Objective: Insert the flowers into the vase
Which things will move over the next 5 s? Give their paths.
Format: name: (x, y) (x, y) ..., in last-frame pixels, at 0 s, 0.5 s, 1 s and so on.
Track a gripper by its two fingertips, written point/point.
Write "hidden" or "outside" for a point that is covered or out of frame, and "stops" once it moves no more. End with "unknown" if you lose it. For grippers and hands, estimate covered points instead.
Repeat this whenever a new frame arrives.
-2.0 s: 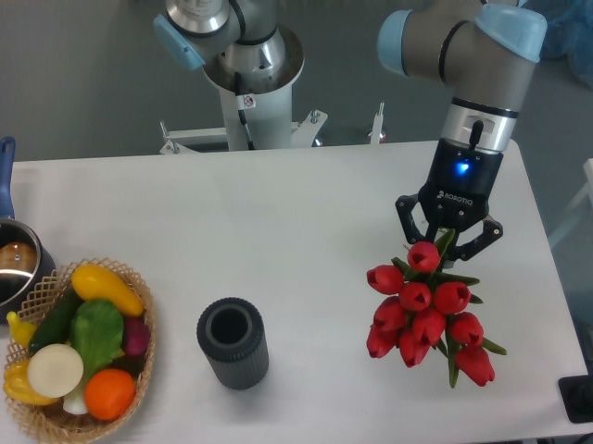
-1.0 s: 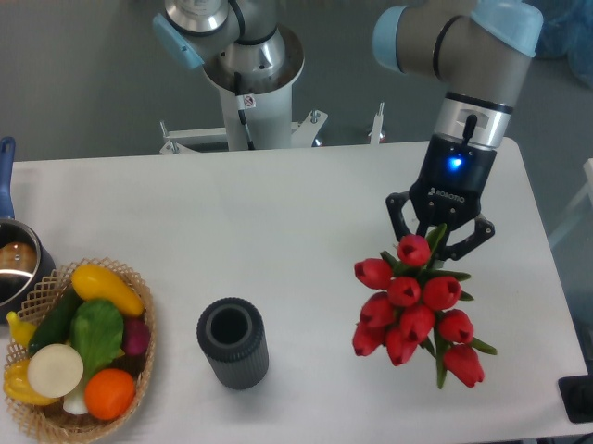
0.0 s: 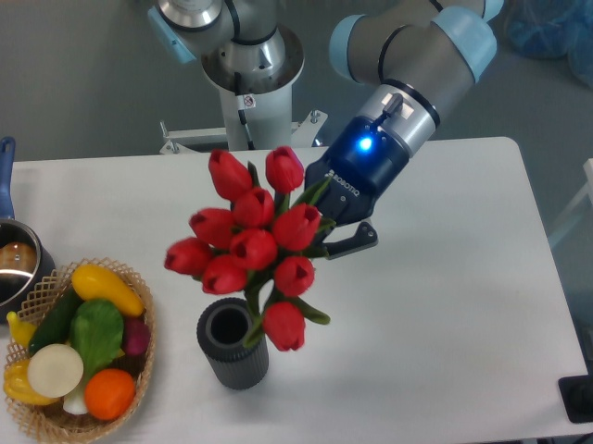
red tulip bouquet: (253, 246) (205, 235) (185, 236) (194, 243) (202, 250) (207, 260) (205, 273) (201, 280) (203, 285) (208, 293) (219, 303)
gripper: (280, 276)/(267, 265) (237, 279)/(225, 267) (215, 286)/(204, 272) (210, 293)/(201, 279) (216, 295)/(207, 281) (217, 301)/(208, 287) (215, 312)/(207, 298) (211, 315)/(202, 301) (212, 317)/(203, 303) (214, 321)/(206, 307) (225, 328)/(217, 315)

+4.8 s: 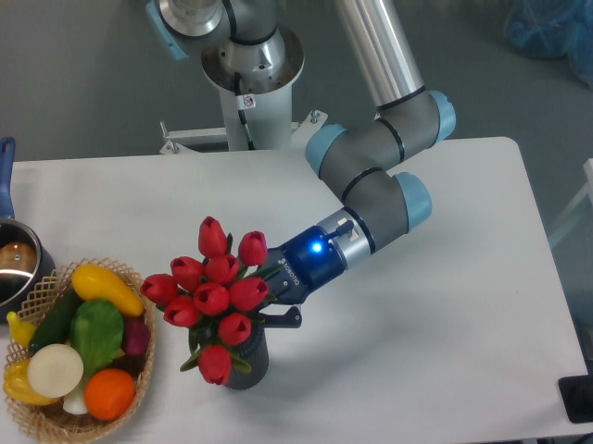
red tulip bouquet: (214, 301) (224, 306) (223, 311) (221, 315) (221, 306) (219, 312) (218, 320) stops
gripper: (219, 327)/(211, 314) (229, 330)/(220, 317) (230, 335)/(222, 322) (231, 336)/(221, 320) (234, 339)/(222, 318) (256, 348)/(223, 299) (263, 346)/(228, 295) (307, 331)/(265, 286) (376, 307)/(326, 272) (505, 245)/(444, 228) (567, 178)/(503, 173)

